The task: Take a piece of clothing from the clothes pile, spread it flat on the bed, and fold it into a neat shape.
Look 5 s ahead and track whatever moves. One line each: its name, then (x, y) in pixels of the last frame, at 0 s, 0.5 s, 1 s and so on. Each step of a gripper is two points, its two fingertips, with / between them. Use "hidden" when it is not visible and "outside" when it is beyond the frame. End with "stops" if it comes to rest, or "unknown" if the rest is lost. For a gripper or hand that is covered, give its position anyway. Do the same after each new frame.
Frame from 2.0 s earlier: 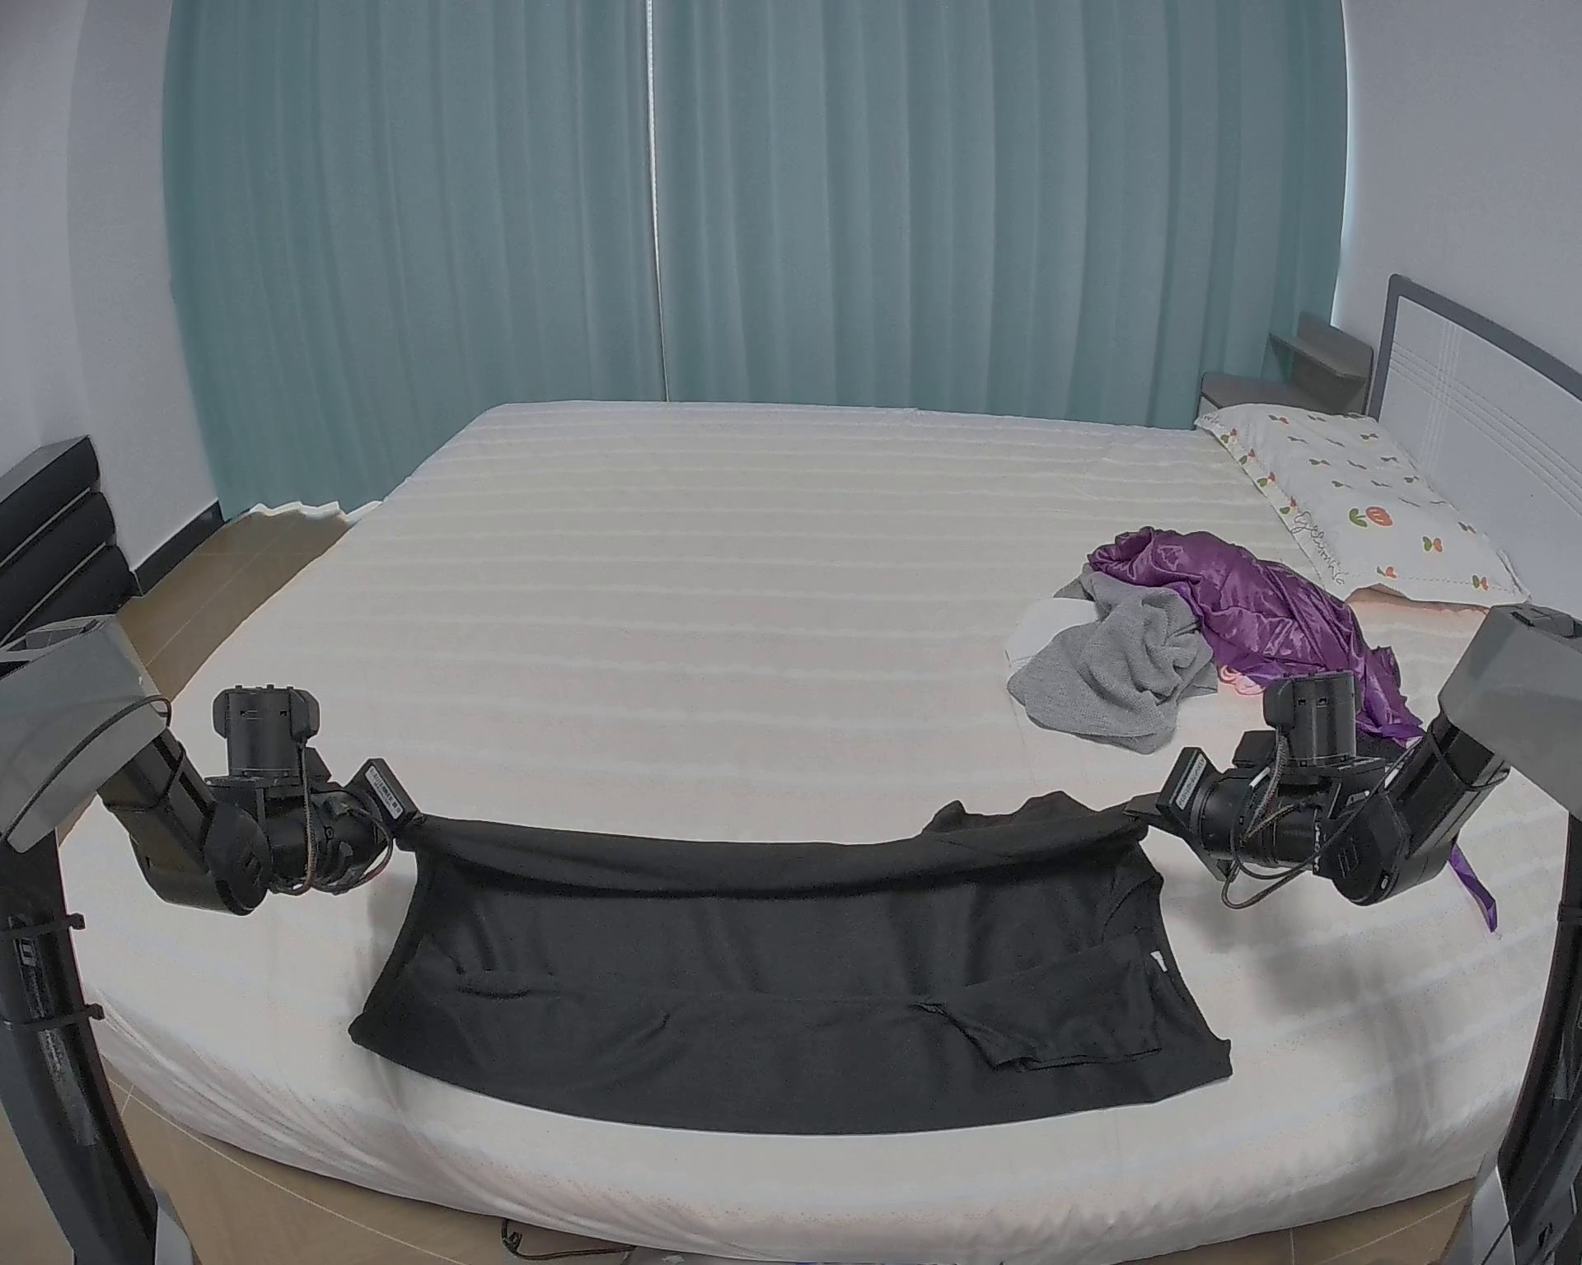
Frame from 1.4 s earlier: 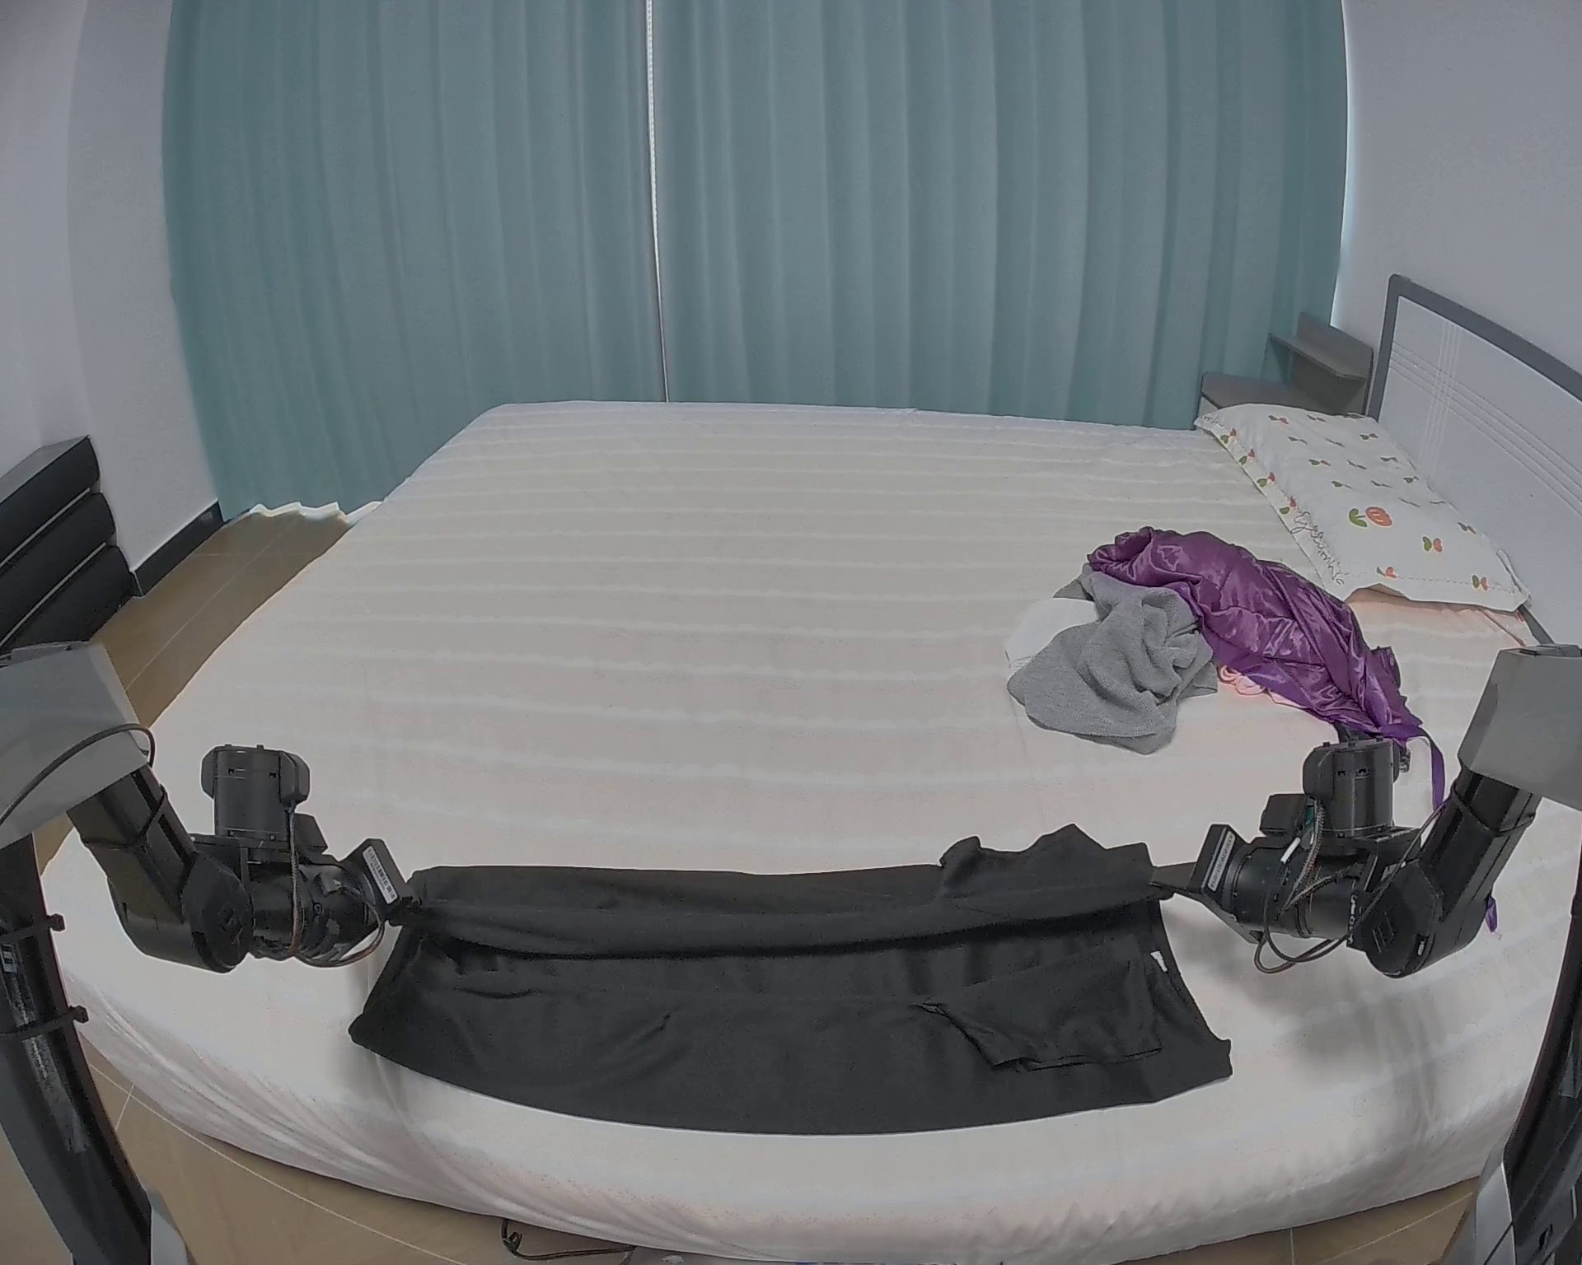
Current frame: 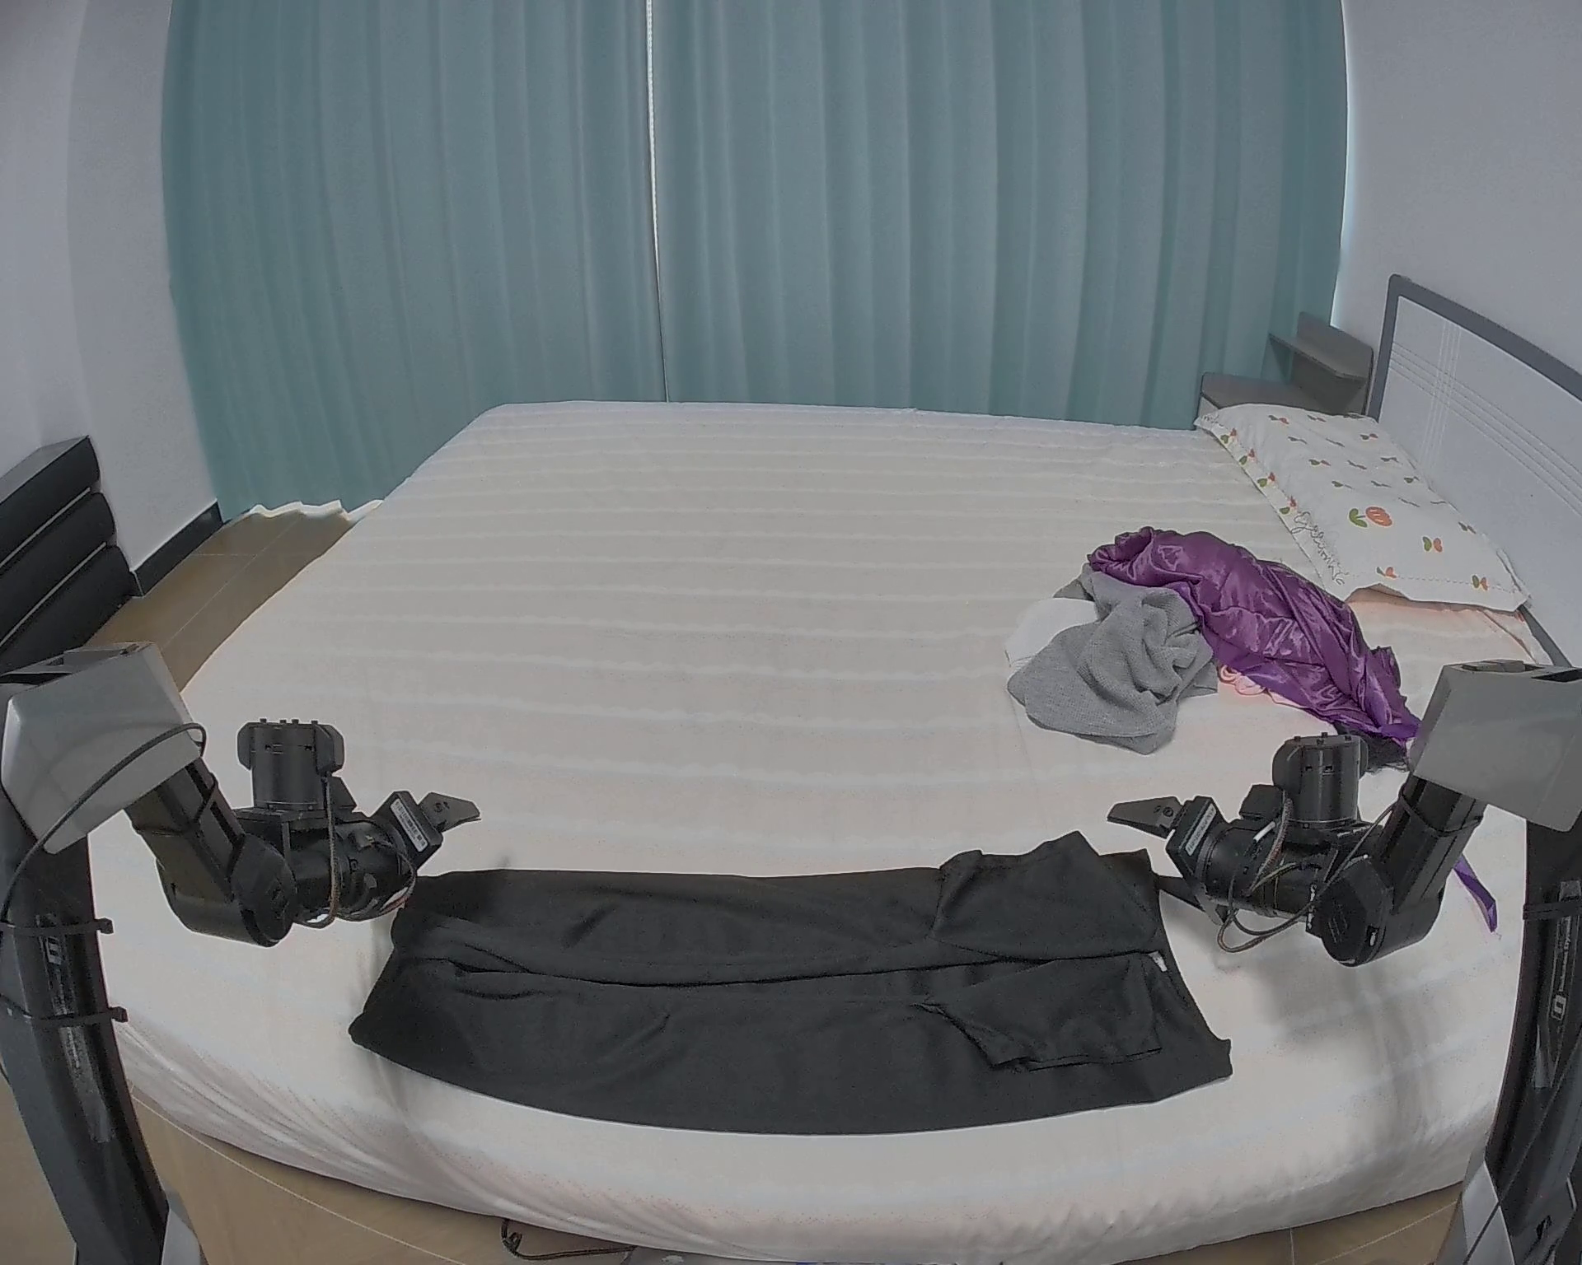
black shirt: (796, 991) (796, 991) (796, 991) (796, 991) (796, 973) (796, 956) (796, 939) stops
robot's left gripper: (409, 873)/(472, 810) (434, 855)/(437, 852) (405, 836)/(408, 832) (404, 832)/(413, 821) (372, 880)/(424, 805) (389, 916)/(454, 844) (401, 881)/(457, 816) (432, 861)/(435, 857) (421, 835)/(425, 831) stops
robot's right gripper: (1114, 815)/(1162, 880) (1112, 830)/(1159, 895) (1113, 831)/(1160, 896) (1117, 827)/(1160, 896) (1137, 814)/(1176, 892) (1137, 822)/(1178, 903) (1133, 824)/(1175, 904) (1130, 824)/(1175, 904) (1104, 839)/(1161, 917) (1087, 842)/(1148, 917) (1116, 877)/(1122, 883)

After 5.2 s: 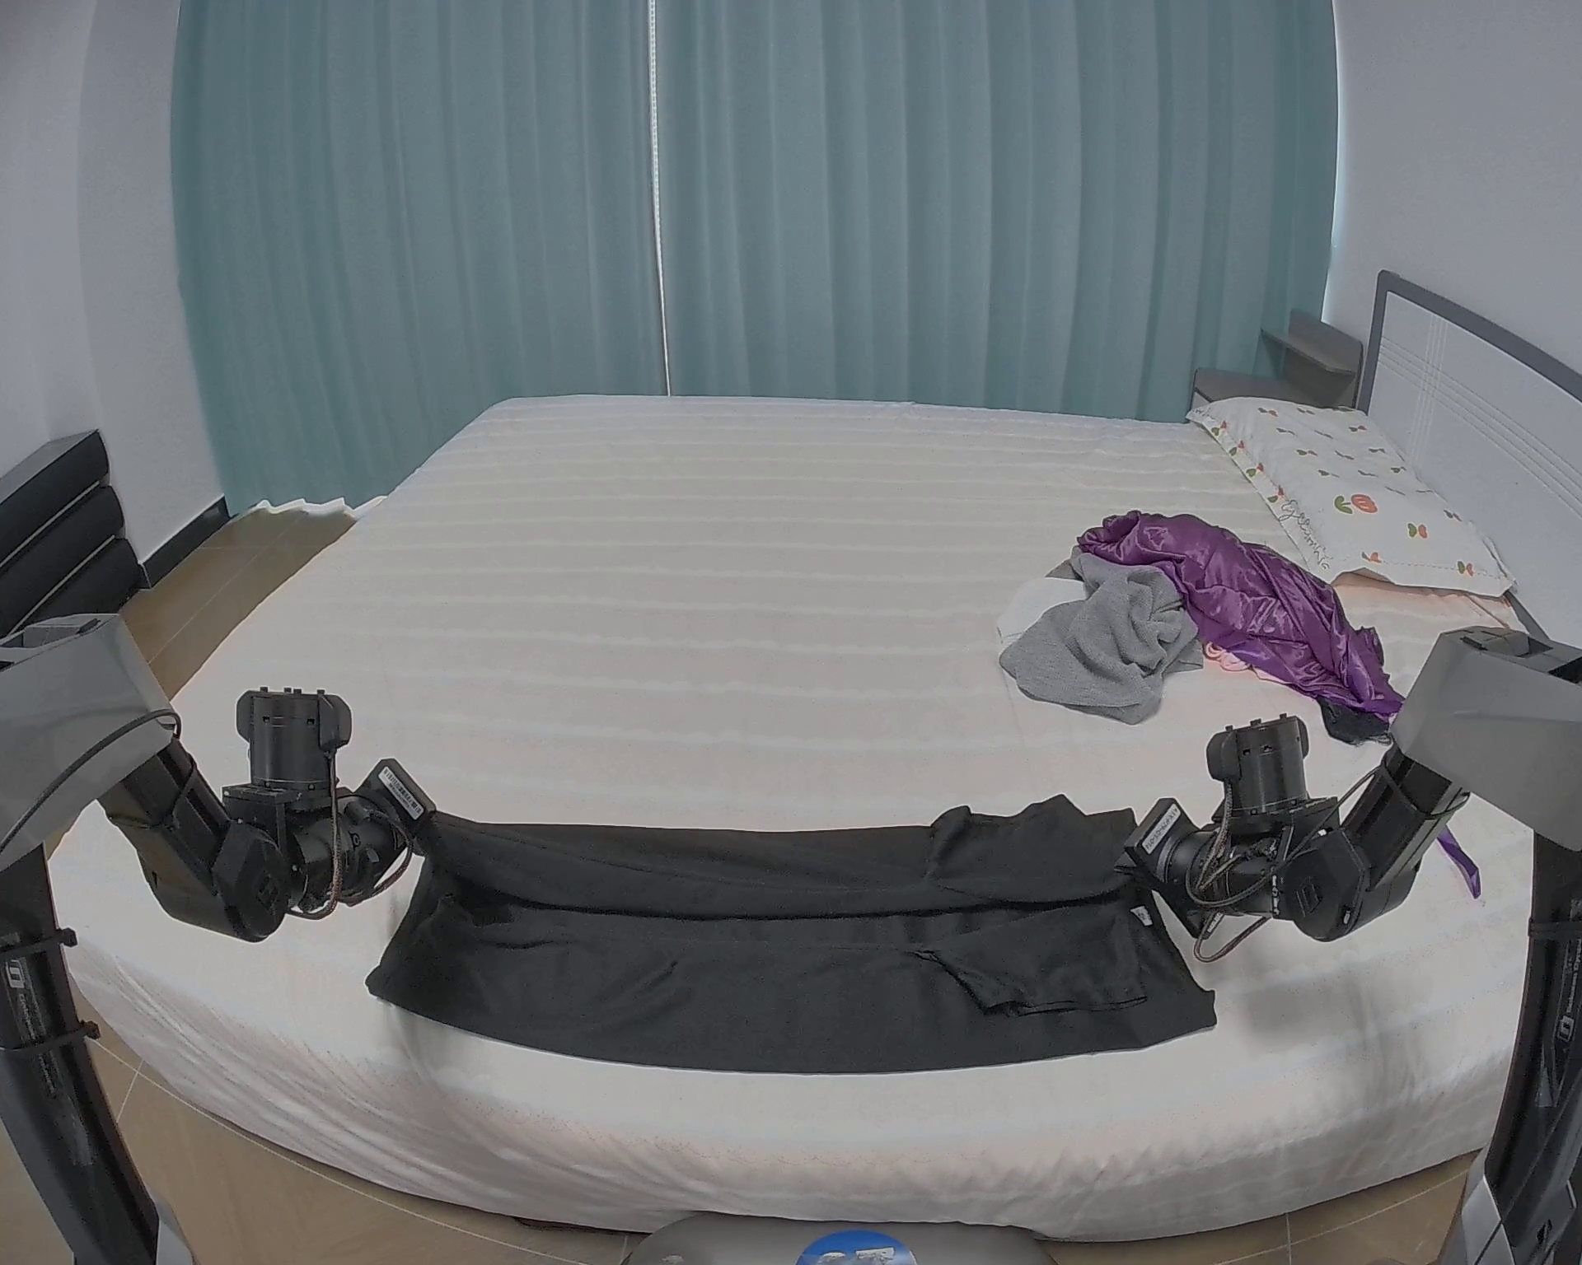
black shirt: (794, 936) (786, 904) (781, 877) (787, 907) (791, 932) stops
robot's left gripper: (415, 818)/(418, 814) (408, 731)/(411, 726) (413, 686)/(416, 682) (419, 758)/(422, 754) (422, 862)/(426, 859) (420, 875)/(424, 872) (408, 870)/(412, 866) (377, 896)/(445, 837) (401, 838)/(463, 774) (433, 809)/(437, 805) (425, 800)/(429, 796)
robot's right gripper: (1124, 866)/(1128, 871) (1119, 754)/(1122, 759) (1105, 709)/(1108, 714) (1113, 767)/(1117, 772) (1119, 846)/(1123, 850) (1122, 869)/(1126, 873) (1132, 876)/(1135, 880) (1102, 822)/(1164, 891) (1109, 787)/(1161, 859) stops

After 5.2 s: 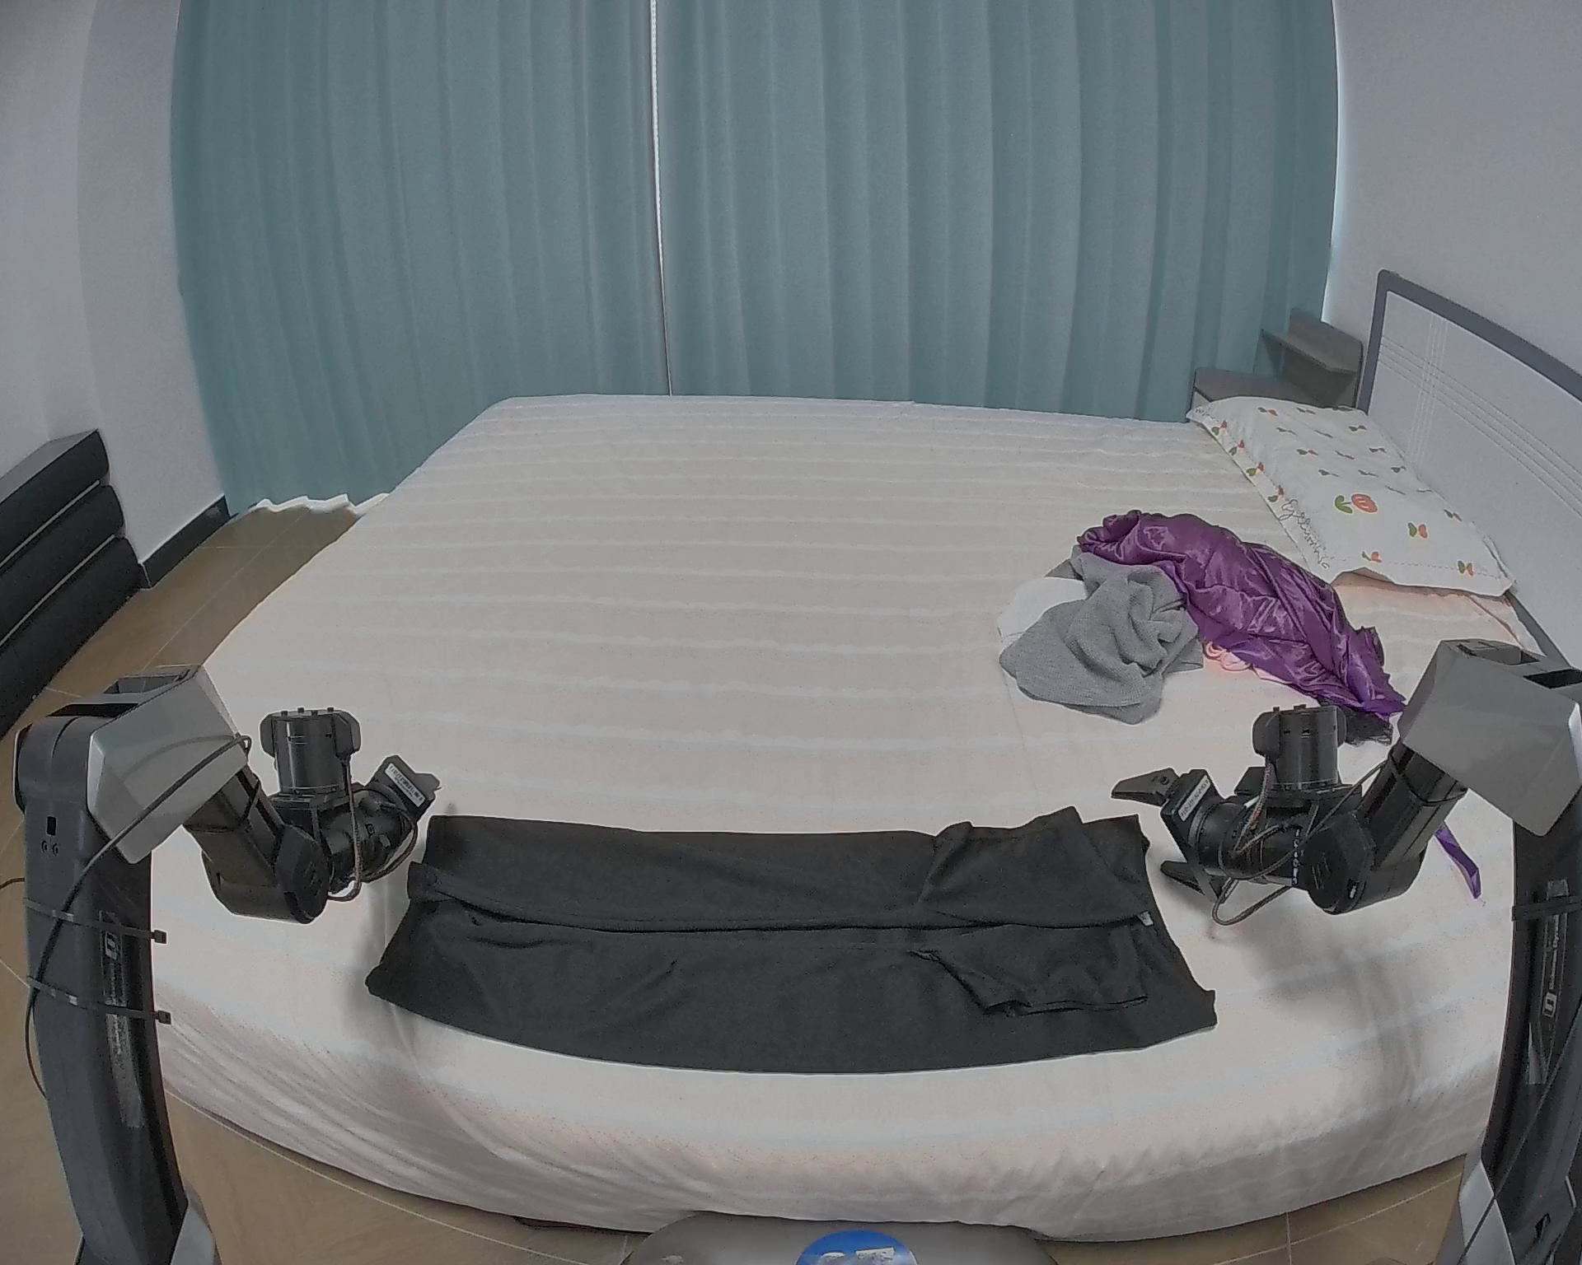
robot's left gripper: (410, 815)/(436, 782) (422, 839)/(476, 775) (441, 815)/(451, 804) (431, 802)/(434, 798) (427, 804)/(435, 794) (407, 831)/(452, 757) (404, 832)/(448, 757) stops
robot's right gripper: (1118, 794)/(1164, 868) (1118, 797)/(1164, 871) (1117, 799)/(1163, 872) (1117, 796)/(1163, 870) (1117, 793)/(1163, 867) (1116, 784)/(1161, 857) (1115, 810)/(1133, 834) (1129, 819)/(1134, 825) (1109, 758)/(1155, 827) (1070, 796)/(1123, 850) (1124, 744)/(1172, 805)

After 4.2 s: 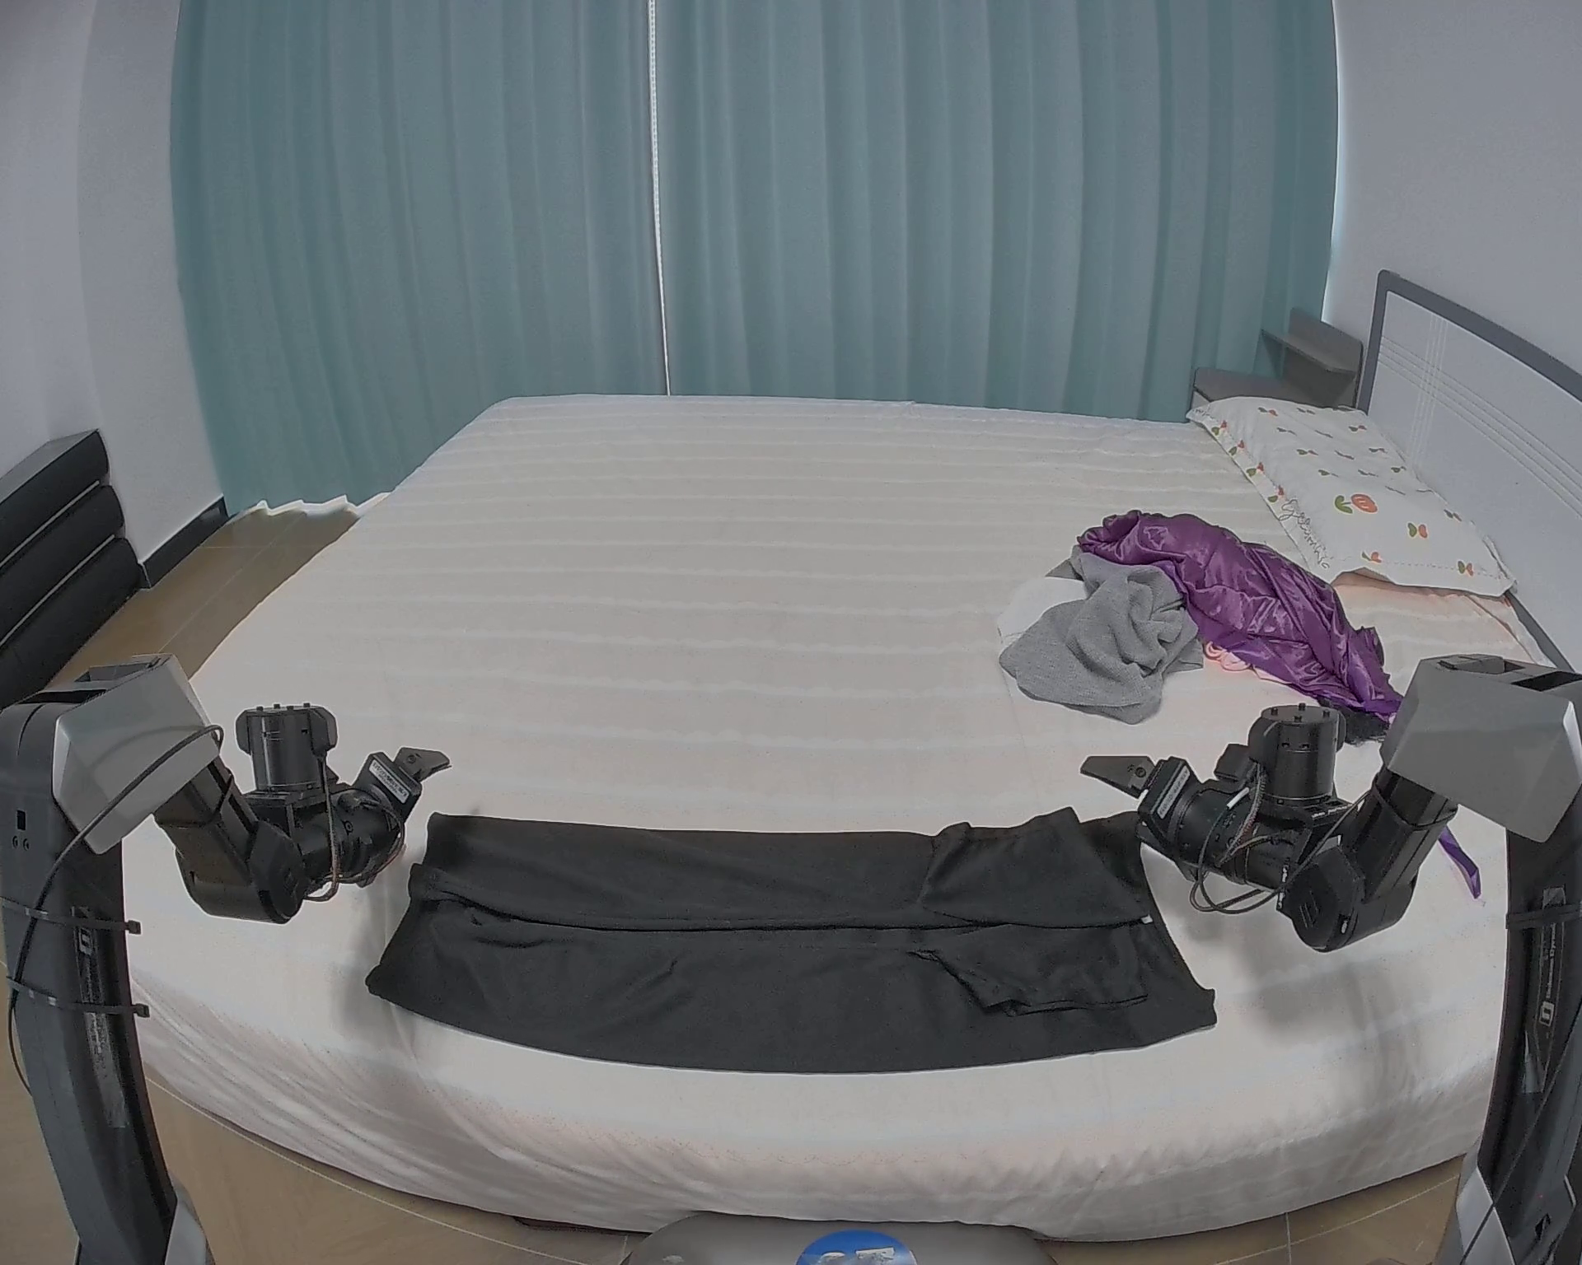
robot's left gripper: (397, 837)/(442, 760) (395, 835)/(439, 758) (392, 836)/(436, 759) (392, 837)/(436, 761) (392, 837)/(436, 761) (392, 840)/(436, 762) (389, 846)/(433, 768) (383, 867)/(431, 784) (456, 915)/(525, 834) (474, 924)/(543, 850) (418, 907)/(477, 829)
robot's right gripper: (1090, 768)/(1139, 830) (1088, 776)/(1139, 833) (1103, 752)/(1153, 813) (1070, 800)/(1122, 854) (1096, 862)/(1102, 867) (1115, 878)/(1118, 880) (1121, 895)/(1125, 898) (1125, 822)/(1170, 885) stops

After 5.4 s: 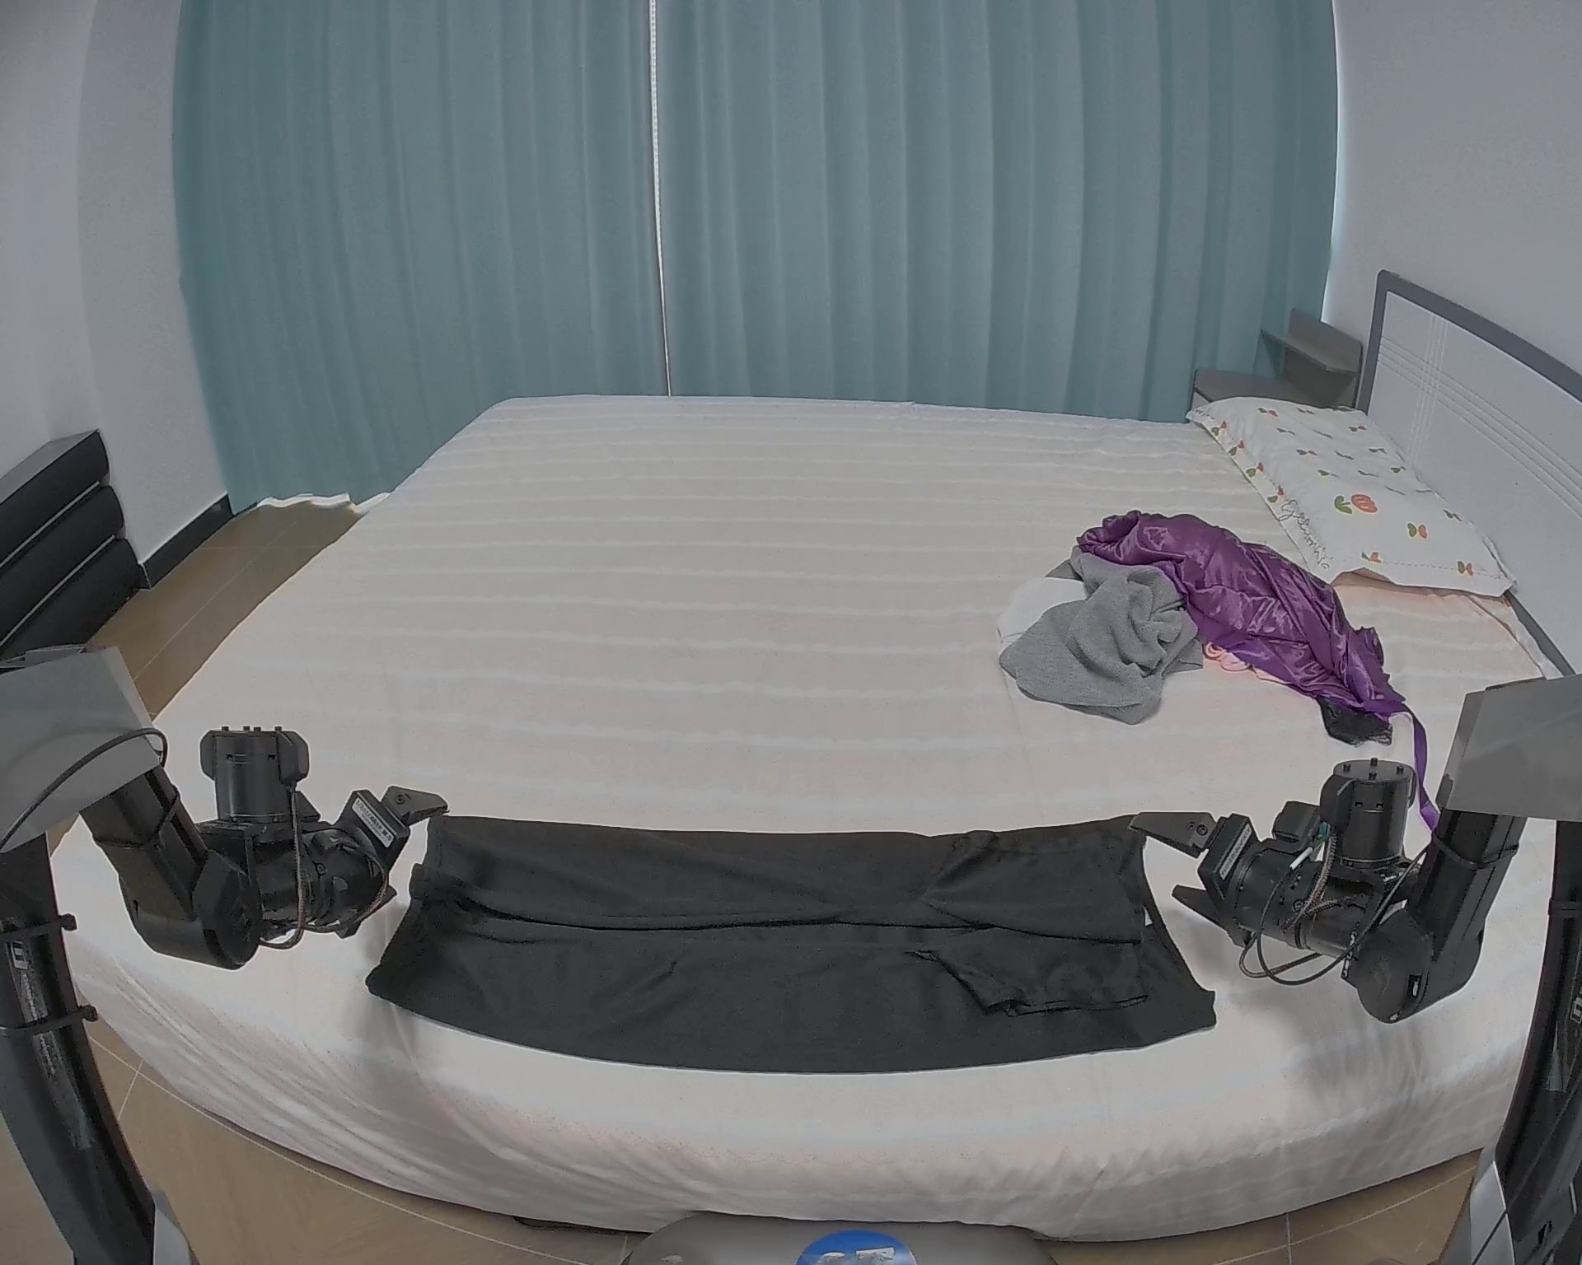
black shirt: (791, 941) (791, 941) (791, 941) (791, 941) (791, 941) (791, 941) (791, 941) (791, 930) (791, 912) stops
robot's left gripper: (389, 886)/(439, 804) (399, 906)/(452, 838) (429, 900)/(466, 862) (423, 884)/(426, 881) (416, 892)/(419, 889) (417, 910)/(426, 902) (376, 907)/(433, 843) (376, 901)/(426, 824) (390, 924)/(437, 843) stops
robot's right gripper: (1137, 824)/(1177, 891) (1132, 831)/(1172, 897) (1129, 834)/(1169, 900) (1131, 834)/(1171, 900) (1131, 833)/(1171, 900) (1130, 837)/(1170, 903) (1129, 815)/(1167, 887) (1039, 881)/(1091, 962) (1009, 904)/(1069, 981) (1014, 897)/(1069, 968) (1044, 933)/(1047, 937)

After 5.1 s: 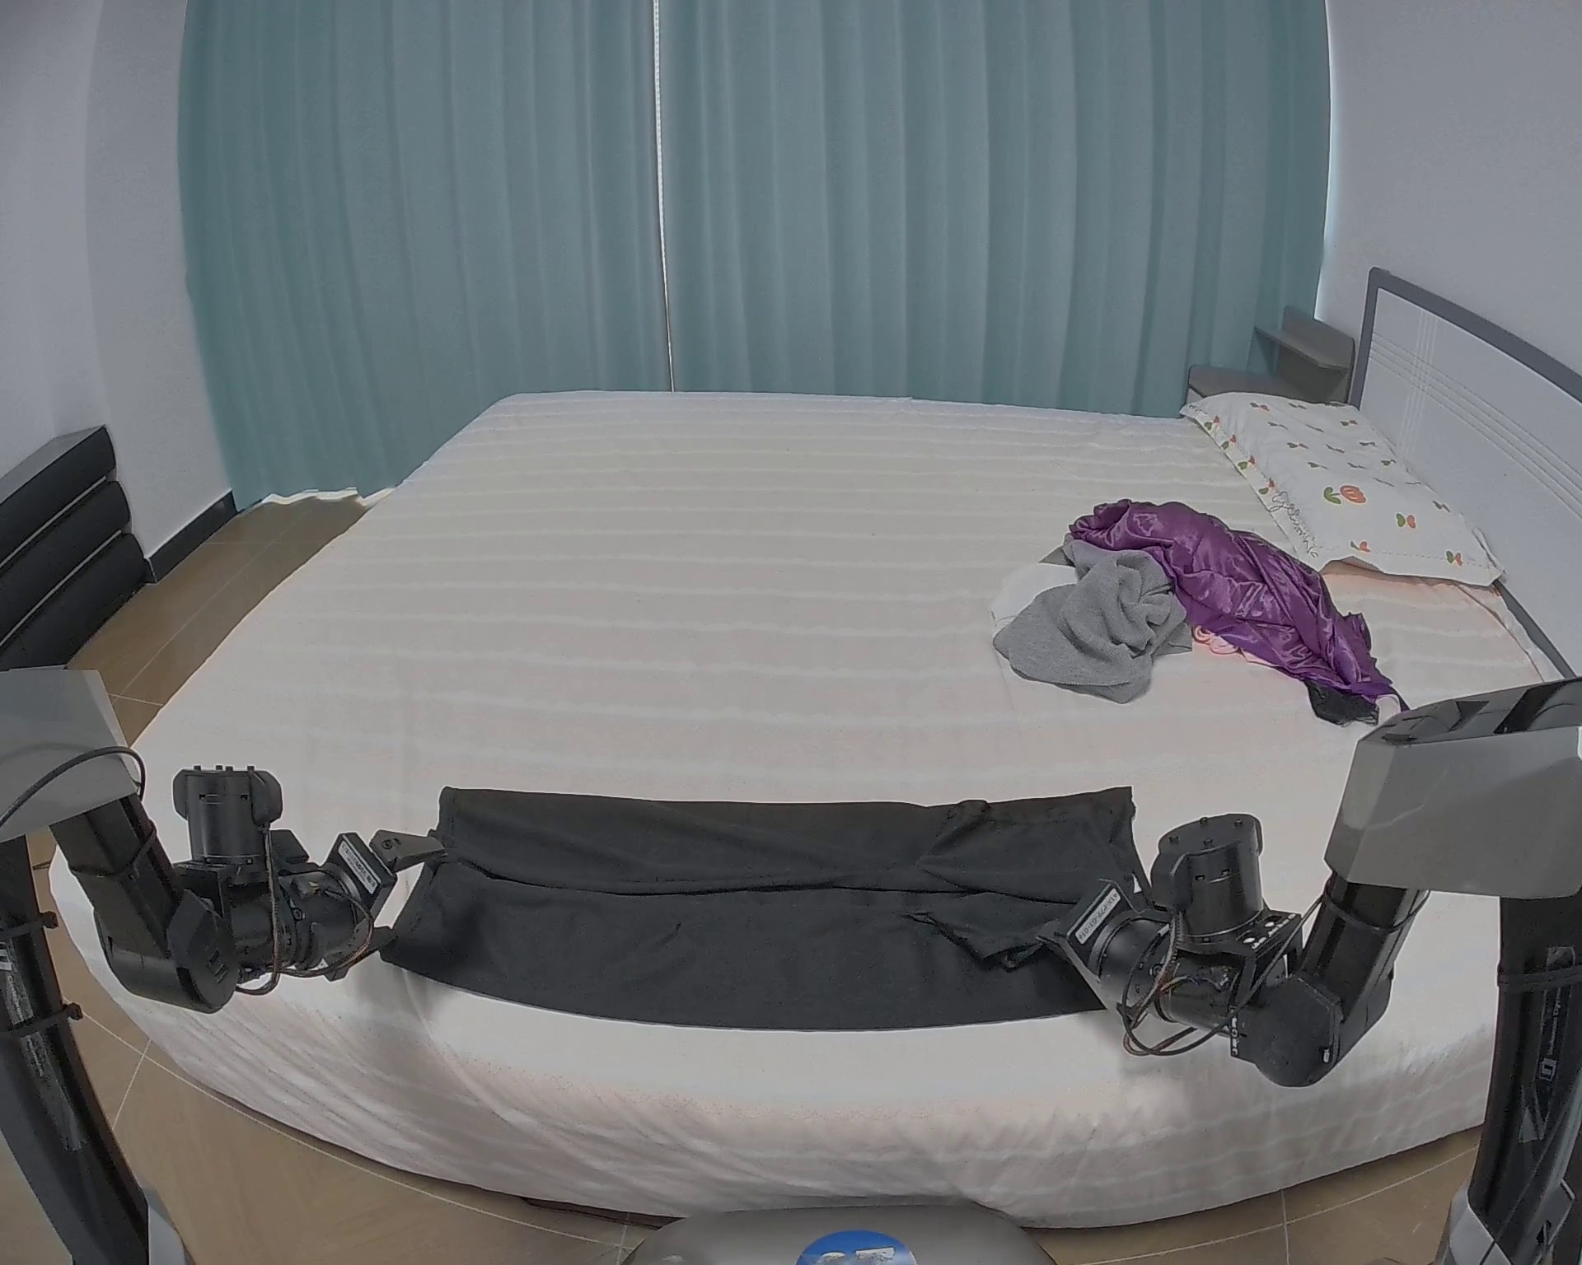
black shirt: (791, 907) (791, 907) (791, 909) (791, 916) (791, 939) (791, 961) (791, 961) (791, 961) (791, 952) (791, 929) (791, 924)
robot's left gripper: (390, 927)/(437, 847) (390, 930)/(438, 850) (388, 925)/(435, 845) (373, 894)/(413, 806) (396, 881)/(460, 818) (415, 884)/(493, 849) (424, 915)/(502, 891) (460, 903)/(468, 901) (459, 891)/(467, 887) (460, 863)/(467, 859) (461, 862)/(468, 858)
robot's right gripper: (1047, 933)/(1050, 937) (1048, 966)/(1051, 970) (1029, 921)/(1094, 994) (1093, 829)/(1141, 917) (1120, 836)/(1160, 925) (1118, 855)/(1158, 943) (1109, 868)/(1150, 954) (1109, 866)/(1151, 953) (1158, 821)/(1189, 913) stops

